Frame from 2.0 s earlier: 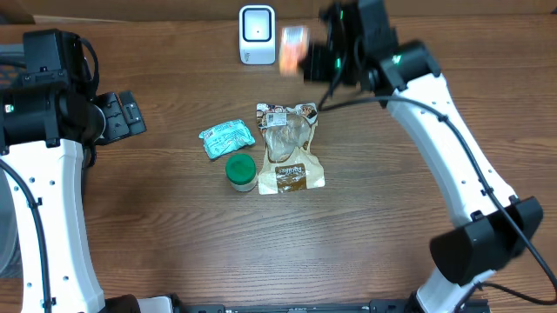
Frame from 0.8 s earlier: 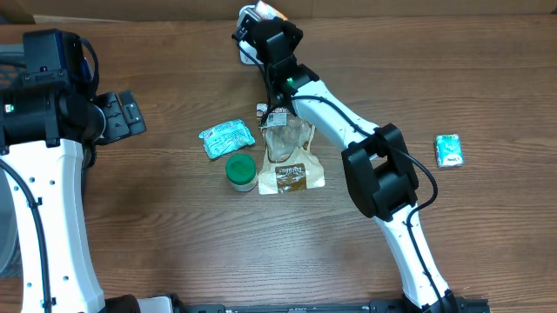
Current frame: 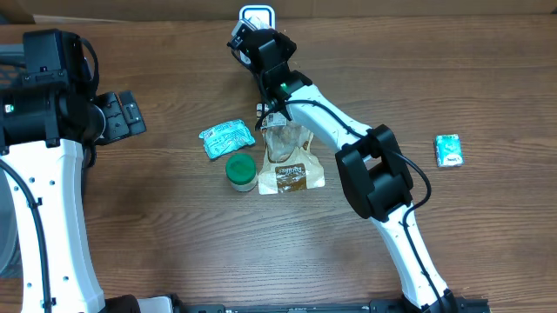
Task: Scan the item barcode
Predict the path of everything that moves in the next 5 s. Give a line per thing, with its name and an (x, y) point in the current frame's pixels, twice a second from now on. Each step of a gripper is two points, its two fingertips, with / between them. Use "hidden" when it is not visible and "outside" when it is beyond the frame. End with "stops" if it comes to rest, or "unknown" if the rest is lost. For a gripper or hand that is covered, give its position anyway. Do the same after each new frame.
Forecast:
small orange packet: hidden hidden (401, 89) (445, 138) (447, 141) (449, 143) hidden (449, 143) stops
beige and brown snack pouch: (289, 149) (289, 149) (289, 149) (289, 149) (289, 149) (289, 149) (289, 149) (285, 148) (281, 146) (296, 148) (305, 150)
small jar with green lid: (241, 172) (241, 172) (241, 172) (241, 172) (241, 172) (241, 172) (241, 172) (237, 172) (228, 172) stops
robot's right gripper: (272, 37)/(272, 36) (315, 57)/(315, 57) (412, 104)/(412, 104) (447, 146)/(448, 147) (440, 135)/(452, 146) (361, 106)/(384, 115) (306, 144)/(333, 149) (282, 156)/(307, 162) (287, 157)/(293, 161) (311, 160)/(311, 160) (328, 132)/(356, 136)

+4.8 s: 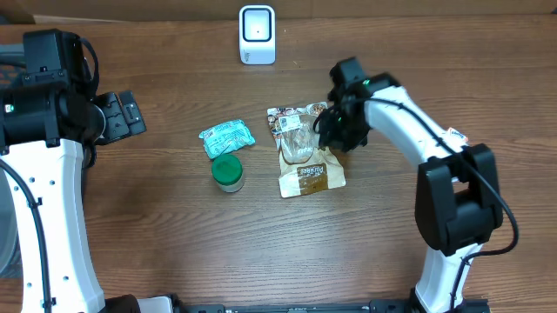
beige and brown snack pouch: (305, 150) (305, 150) (301, 149) (293, 147) (293, 146) (292, 147) (287, 148) (320, 158) (344, 165) (347, 167) (339, 169)
robot's right gripper: (322, 144)/(333, 145) (326, 148)/(349, 151) (313, 161)/(331, 164) (313, 165)/(315, 165) (314, 154)/(325, 156) (309, 137)/(322, 138) (305, 143)/(305, 143) (335, 148)/(335, 148) (351, 140)/(351, 140) (350, 140)/(350, 140) (347, 143)/(347, 143)

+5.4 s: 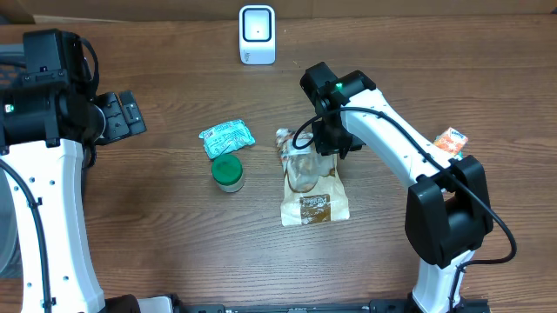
robot's left gripper: (79, 137)/(134, 118) (79, 137)/(134, 118) (63, 133)/(121, 118) (91, 115)/(132, 101) (237, 110)/(237, 110) (294, 162)/(294, 162) (290, 171)/(290, 171) (290, 174)/(290, 174) (292, 176)/(292, 176) stops
robot's right gripper: (331, 151)/(346, 148) (331, 154)/(350, 152) (355, 140)/(372, 143) (397, 135)/(415, 142) (393, 132)/(414, 139) (391, 131)/(412, 138) (386, 130)/(407, 137) (383, 132)/(406, 139) (348, 158)/(367, 163) (333, 166)/(352, 168) (318, 167)/(331, 169)

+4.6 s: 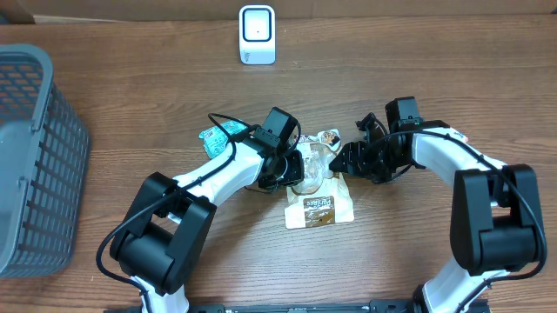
beige and brown snack pouch: (317, 179) (317, 180) (309, 181) (326, 177) (329, 138) (318, 133) (323, 92) (322, 35) (306, 26) (293, 24) (288, 22)
robot's left gripper: (295, 179)/(295, 179) (295, 180)/(295, 180) (295, 180)/(295, 180) (285, 144)/(285, 144) (200, 77)/(202, 76) (102, 98)/(130, 87) (90, 101)/(142, 83) stops
robot's right gripper: (332, 168)/(350, 171) (314, 170)/(325, 171) (319, 177)/(319, 177) (335, 174)/(335, 174) (334, 133)/(334, 133) (323, 130)/(323, 130) (330, 89)/(330, 89) outside (299, 8)/(299, 8) (280, 18)/(280, 18) (280, 18)/(280, 18)

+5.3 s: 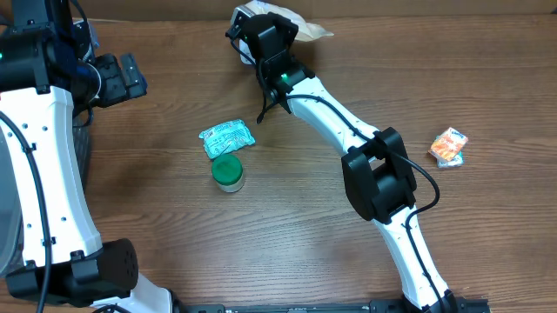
beige and brown snack pouch: (287, 23) hidden (380, 91) (413, 127) (422, 137) stops
small jar with green lid: (228, 172) (228, 172) (228, 172) (228, 172) (228, 172) (228, 172) (228, 172) (228, 172) (228, 174) (235, 173) (264, 162)
robot's right gripper: (280, 19)/(280, 19) (290, 32)/(290, 32) (372, 74)/(372, 74) (430, 113)/(434, 116) (431, 115)/(455, 132) (440, 75)/(478, 99) (280, 107)/(320, 95) (229, 148)/(265, 129) (209, 169)/(243, 150) (219, 181)/(241, 168) (245, 179)/(265, 164)

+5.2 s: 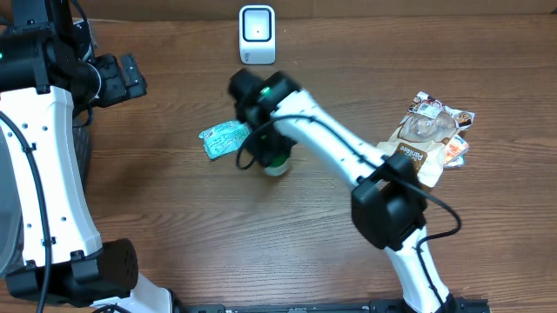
small jar with green lid: (275, 158) (296, 135) (299, 135) (299, 135) (298, 135) (301, 138) (303, 141) (299, 139) (293, 136) (293, 139) (293, 142)
robot's right gripper: (266, 163)/(284, 146) (295, 141)/(302, 118) (300, 141)/(308, 106) (278, 113)/(313, 106) (280, 136)/(316, 138) (288, 127)/(317, 130) (296, 132)/(316, 133) (283, 128)/(301, 118) (286, 137)/(289, 117) (291, 146)/(290, 126) (289, 150)/(287, 126)

